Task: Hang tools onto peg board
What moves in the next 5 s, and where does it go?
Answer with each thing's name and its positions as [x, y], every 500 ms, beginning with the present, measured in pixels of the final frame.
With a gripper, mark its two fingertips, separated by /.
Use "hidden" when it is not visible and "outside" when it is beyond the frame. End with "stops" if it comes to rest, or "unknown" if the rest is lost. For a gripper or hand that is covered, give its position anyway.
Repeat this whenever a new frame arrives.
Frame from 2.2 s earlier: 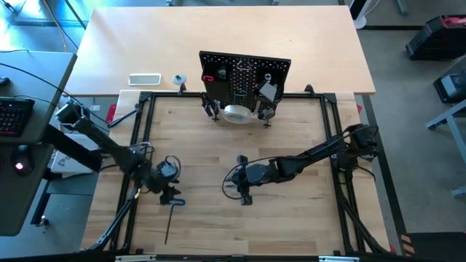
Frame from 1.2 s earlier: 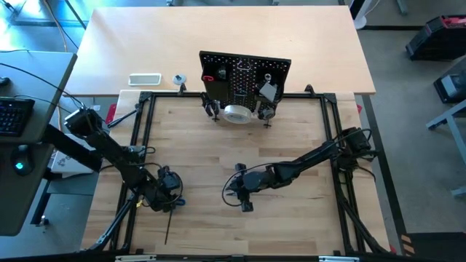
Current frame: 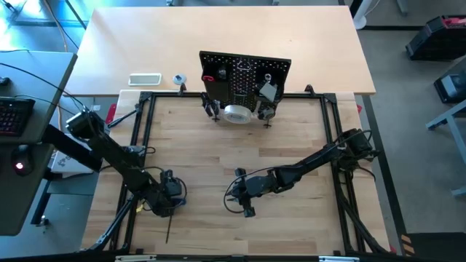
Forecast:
blue T-handle hex key: [173, 216] [189, 207] [204, 202] [218, 197] [218, 197] [218, 197] [226, 192] [231, 188] [231, 188] [232, 188] [226, 184]
robot's left gripper: [179, 189]/[180, 199] [197, 179]/[198, 189] [222, 172]/[223, 182] [224, 170]/[224, 180] [202, 181]/[202, 191] [211, 175]/[212, 185] [229, 167]/[229, 177] [230, 164]/[231, 174] [224, 181]/[226, 191] [222, 178]/[225, 187] [222, 165]/[225, 173]
robot's right gripper: [227, 200]/[226, 196] [228, 200]/[227, 196] [232, 197]/[232, 193] [234, 197]/[233, 193] [231, 201]/[231, 197] [229, 206]/[229, 202] [227, 201]/[227, 197] [228, 193]/[229, 189] [237, 183]/[239, 175] [238, 181]/[240, 173] [240, 188]/[242, 180]

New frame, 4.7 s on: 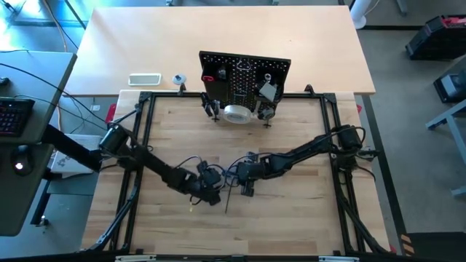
blue T-handle hex key: [232, 188] [223, 182] [222, 181] [222, 181] [222, 181] [222, 182] stops
robot's left gripper: [220, 174]/[223, 183] [224, 162]/[227, 171] [223, 163]/[225, 173] [208, 177]/[209, 187] [209, 184]/[210, 193] [210, 184]/[211, 190] [209, 184]/[209, 186] [211, 185]/[211, 185] stops
robot's right gripper: [239, 182]/[240, 174] [240, 192]/[242, 184] [242, 195]/[244, 187] [245, 190]/[247, 182] [244, 191]/[247, 183] [244, 191]/[246, 183] [239, 192]/[241, 184] [238, 189]/[241, 181] [237, 195]/[240, 188] [236, 195]/[241, 189] [233, 193]/[238, 188]

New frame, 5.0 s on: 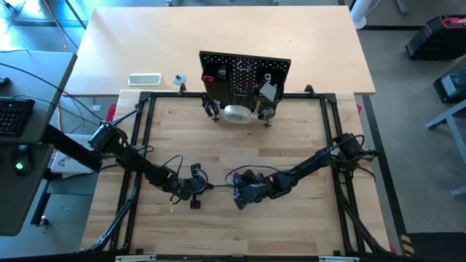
robot's left gripper: [213, 186]/[213, 186] [215, 187]/[215, 187] [216, 187]/[216, 187] [223, 188]/[223, 188] [221, 187]/[221, 189] [222, 189]/[221, 192] [232, 188]/[231, 193] [232, 190]/[232, 191] stops
robot's right gripper: [233, 193]/[238, 188] [229, 192]/[234, 186] [244, 194]/[249, 189] [239, 192]/[245, 188] [238, 192]/[244, 187] [238, 193]/[243, 188] [237, 193]/[242, 188] [239, 192]/[244, 187] [240, 195]/[246, 189] [241, 190]/[246, 184] [244, 189]/[249, 182]

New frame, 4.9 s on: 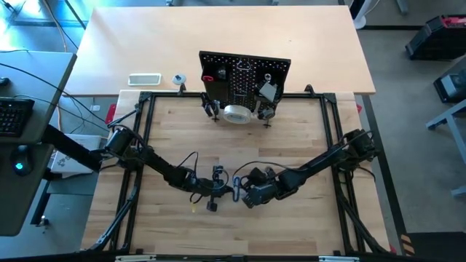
blue T-handle hex key: [224, 189] [224, 188] [225, 188] [227, 185] [227, 176] [227, 163] [227, 156] [227, 156] [227, 156] [228, 158] [228, 163]
robot's left gripper: [232, 189]/[232, 189] [233, 189]/[233, 189] [234, 188]/[234, 188] [237, 186]/[237, 186] [235, 176]/[235, 176] [234, 160]/[234, 160] [232, 162]/[232, 162] [230, 152]/[232, 159] [234, 156]/[234, 157] [235, 161]/[235, 161] [236, 162]/[236, 162]
robot's right gripper: [244, 188]/[249, 182] [235, 190]/[238, 183] [251, 182]/[252, 172] [274, 165]/[274, 154] [282, 162]/[281, 154] [254, 167]/[257, 160] [244, 170]/[248, 164] [250, 167]/[254, 161] [252, 161]/[257, 156] [244, 165]/[249, 161] [241, 164]/[245, 160]

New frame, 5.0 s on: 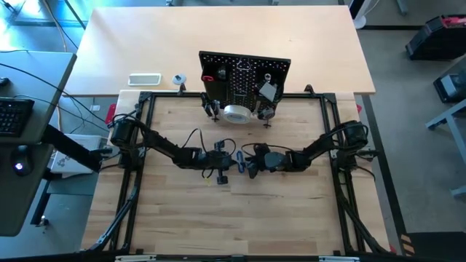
robot's left gripper: [236, 162]/[236, 162] [233, 158]/[234, 163] [232, 156]/[232, 161] [233, 160]/[233, 160] [236, 160]/[236, 161] [228, 166]/[228, 167] [230, 164]/[230, 166] [233, 164]/[233, 164] [236, 164]/[236, 165] stops
robot's right gripper: [241, 164]/[245, 160] [241, 165]/[246, 160] [241, 165]/[246, 161] [244, 167]/[248, 164] [244, 169]/[249, 166] [246, 178]/[250, 174] [247, 176]/[252, 172] [246, 175]/[252, 171] [246, 173]/[252, 169] [243, 166]/[249, 162] [242, 168]/[243, 168]

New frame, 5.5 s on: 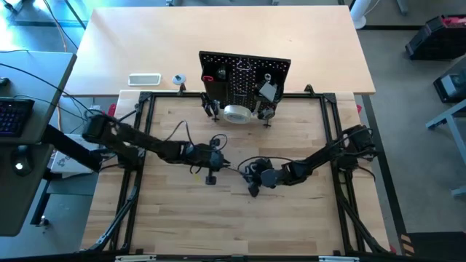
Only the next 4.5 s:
blue T-handle hex key: [234, 170] [233, 176] [228, 177] [226, 175] [226, 174] [226, 172] [226, 170] [226, 170] [227, 164] [220, 148]
robot's left gripper: [231, 163]/[230, 165] [223, 167]/[222, 175] [223, 170]/[221, 177] [224, 171]/[222, 178] [224, 172]/[223, 176] [226, 169]/[224, 174] [225, 170]/[225, 173] [226, 170]/[226, 171] [227, 163]/[227, 164] [223, 150]/[223, 150]
robot's right gripper: [244, 177]/[244, 176] [240, 181]/[241, 180] [235, 179]/[235, 178] [234, 178]/[234, 178] [235, 178]/[235, 178] [233, 175]/[234, 175] [231, 174]/[231, 173] [232, 173]/[232, 173] [235, 171]/[236, 168] [243, 170]/[245, 163]

